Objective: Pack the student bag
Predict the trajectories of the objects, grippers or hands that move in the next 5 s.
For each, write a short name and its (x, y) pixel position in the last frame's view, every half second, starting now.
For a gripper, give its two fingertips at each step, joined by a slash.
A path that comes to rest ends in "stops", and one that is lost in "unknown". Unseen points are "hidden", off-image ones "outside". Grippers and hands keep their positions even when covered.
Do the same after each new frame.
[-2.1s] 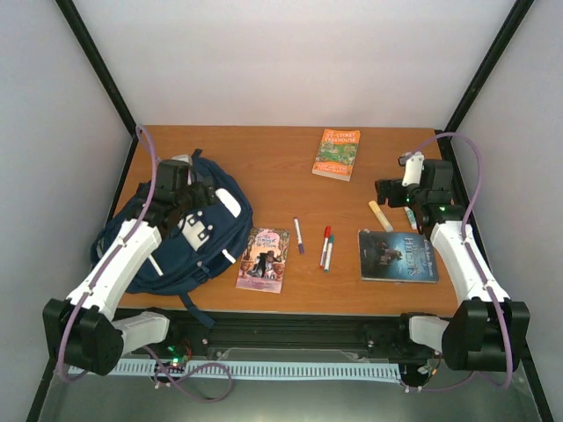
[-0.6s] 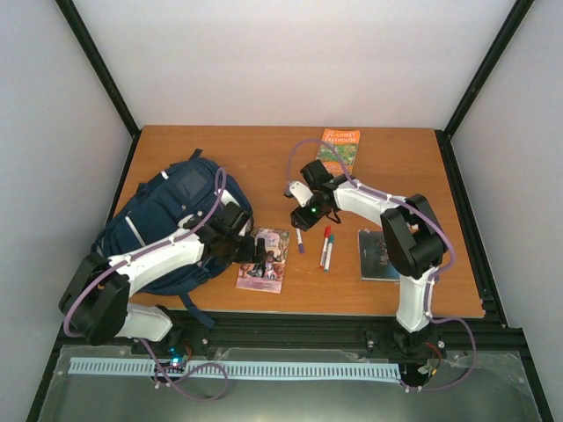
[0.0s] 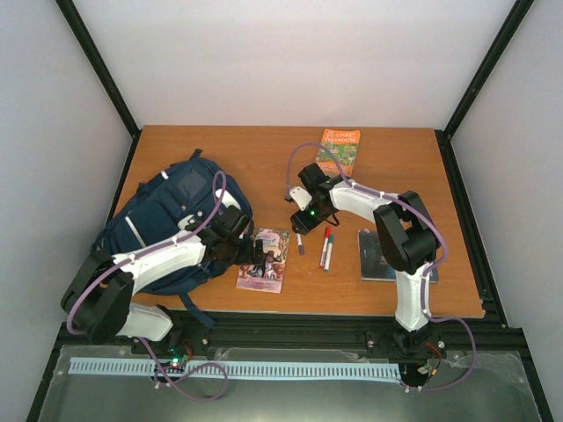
navy blue backpack: (174, 228) (174, 228) (174, 228) (174, 228) (174, 228) (174, 228) (174, 228) (174, 228) (180, 225) (205, 214) (227, 203)
pink illustrated book: (263, 259) (263, 259) (281, 253) (301, 247) (306, 245) (305, 245) (313, 241) stops
purple-capped white marker: (299, 236) (301, 235) (321, 241) (343, 249) stops
red-capped white marker: (325, 246) (325, 246) (335, 247) (346, 249) stops
green-capped white marker: (329, 252) (329, 252) (340, 256) (352, 259) stops
robot's left gripper: (233, 259)/(264, 257) (234, 264)/(264, 262) (242, 265)/(272, 265) (277, 259)/(307, 263) (268, 255)/(299, 261) (271, 244)/(301, 248) (278, 231)/(308, 236) (229, 231)/(253, 238) (233, 241)/(247, 248) (276, 195)/(276, 195) (227, 171)/(258, 168)
robot's right gripper: (294, 231)/(306, 222) (296, 230)/(304, 223) (319, 236)/(327, 229) (341, 239)/(351, 233) (333, 218)/(346, 207) (343, 222)/(356, 210) (344, 219)/(357, 207) (342, 220)/(355, 208) stops

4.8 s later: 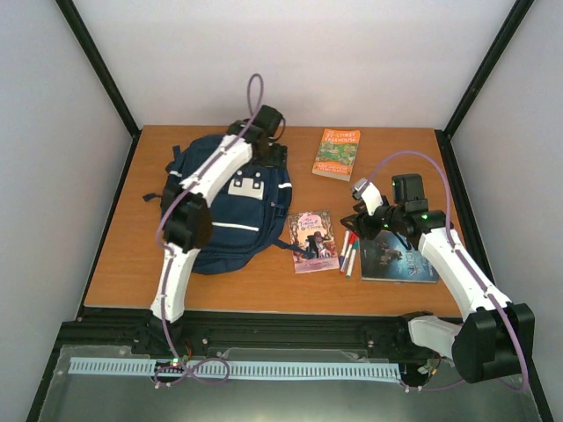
navy blue backpack: (227, 203) (227, 203) (226, 203) (215, 203) (204, 204) stops
robot's left gripper: (253, 163)/(282, 164) (176, 204)/(204, 189) (169, 234)/(190, 211) (185, 247)/(206, 226) (173, 235)/(197, 212) (205, 198)/(230, 187) (271, 226)/(295, 222) (275, 245)/(295, 241) (281, 242)/(299, 237) (292, 238)/(306, 230) (298, 228)/(306, 223)
robot's right gripper: (342, 221)/(354, 209) (334, 223)/(345, 212) (284, 228)/(294, 218) (261, 211)/(271, 204) (266, 200)/(278, 192) (314, 211)/(328, 199) (326, 233)/(334, 224) (326, 238)/(331, 232) (329, 244)/(333, 239) stops

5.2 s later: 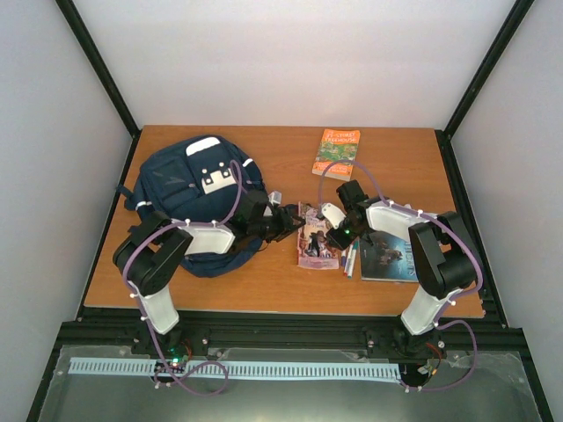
pink illustrated book: (318, 236) (315, 236) (314, 239) (310, 238) (308, 218) (310, 203) (314, 193) (315, 191) (318, 187) (325, 190) (333, 195)
robot's left gripper: (299, 229)/(306, 224) (301, 233)/(311, 227) (306, 240)/(311, 237) (304, 237)/(305, 236) (304, 209)/(304, 209) (303, 204)/(304, 204) (308, 192)/(308, 192) (306, 187)/(307, 187) (305, 187)/(305, 187) (272, 196)/(290, 197) (242, 218)/(256, 223)
robot's right gripper: (328, 245)/(333, 239) (327, 245)/(332, 239) (325, 245)/(331, 239) (324, 243)/(333, 234) (335, 208)/(353, 192) (331, 206)/(335, 194) (328, 209)/(322, 201) (328, 211)/(325, 207) (325, 207)/(325, 207) (337, 209)/(338, 209) (345, 211)/(345, 211)

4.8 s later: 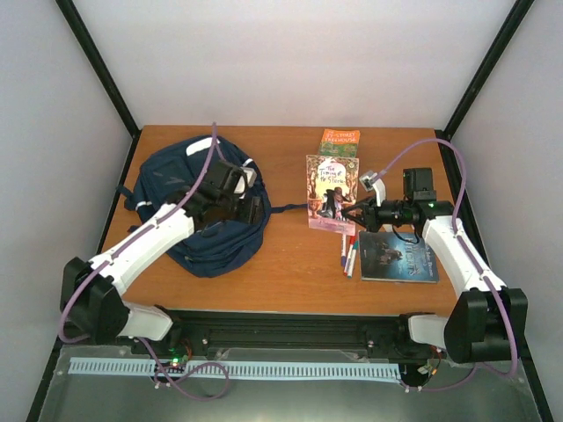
navy blue backpack: (203, 204) (203, 204) (203, 204) (203, 204) (203, 204) (203, 203) (206, 203) (212, 203) (217, 203) (222, 205) (225, 207)
pink illustrated book: (332, 195) (335, 195) (336, 195) (335, 196) (336, 196) (338, 195) (338, 181) (318, 201) (292, 227) (269, 240) (255, 245)
robot's left gripper: (244, 206)/(262, 210) (253, 232)/(263, 239) (248, 229)/(256, 236) (250, 229)/(259, 237) (250, 230)/(259, 239) (251, 229)/(252, 230) (252, 204)/(253, 204) (245, 190)/(246, 191) (248, 190)/(249, 191) (254, 193)/(255, 194) (258, 197)/(258, 197)
robot's right gripper: (343, 212)/(343, 212) (346, 212)/(347, 211) (347, 212)/(347, 211) (347, 212)/(347, 212) (347, 213)/(348, 213) (348, 213)/(348, 213) (350, 201)/(350, 200) (334, 210)/(334, 210) (304, 255)/(304, 255) (284, 253)/(284, 253) (267, 246)/(268, 246)

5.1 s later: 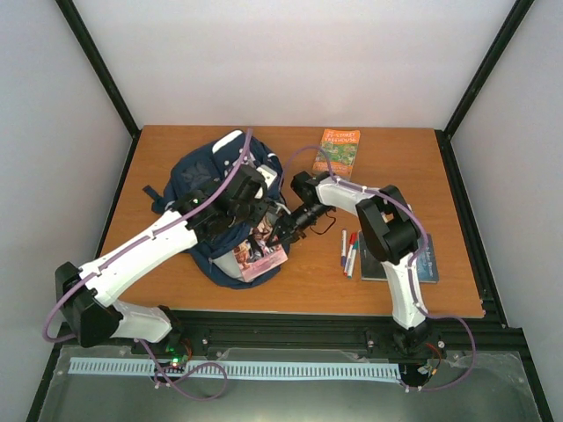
pink illustrated book: (254, 244) (253, 244) (245, 231) (240, 225) (241, 228) (240, 230) (240, 230) (236, 230) (236, 227) (236, 218) (236, 211)
robot's left gripper: (258, 197)/(258, 198) (243, 194)/(244, 195) (245, 194)/(246, 194) (248, 194)/(249, 195) stops
robot's right gripper: (267, 246)/(267, 247) (269, 253)/(269, 254) (261, 242)/(262, 242) (251, 229)/(255, 230) (263, 237)/(272, 236) (276, 260)/(280, 251) (263, 262)/(262, 251) (255, 268)/(250, 254) (250, 253)/(247, 245) (247, 236)/(245, 232) (246, 223)/(242, 215)

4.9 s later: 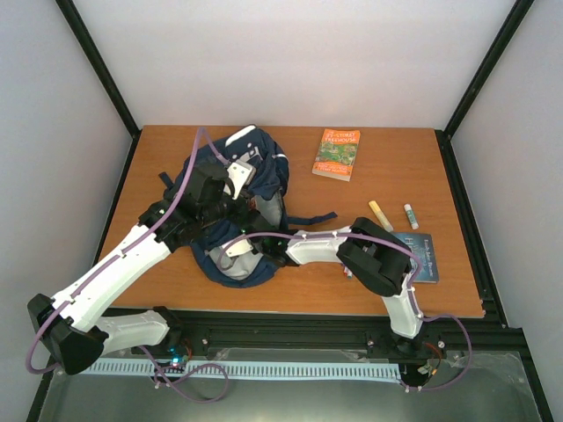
robot's left gripper: (250, 194)/(250, 195) (251, 196)/(252, 196) (258, 197)/(258, 198) (260, 210)/(261, 210) (252, 240)/(264, 244) (251, 192)/(283, 201) (265, 166)/(298, 173) (272, 164)/(304, 170) (290, 160)/(312, 160) (300, 163)/(319, 160) (305, 171)/(321, 168)
robot's right gripper: (243, 227)/(240, 221) (254, 229)/(250, 220) (264, 250)/(260, 238) (315, 262)/(316, 246) (358, 239)/(369, 227) (363, 205)/(376, 197) (351, 168)/(364, 164) (348, 154)/(360, 153) (350, 163)/(357, 163) (349, 164)/(352, 164) (346, 166)/(348, 166)

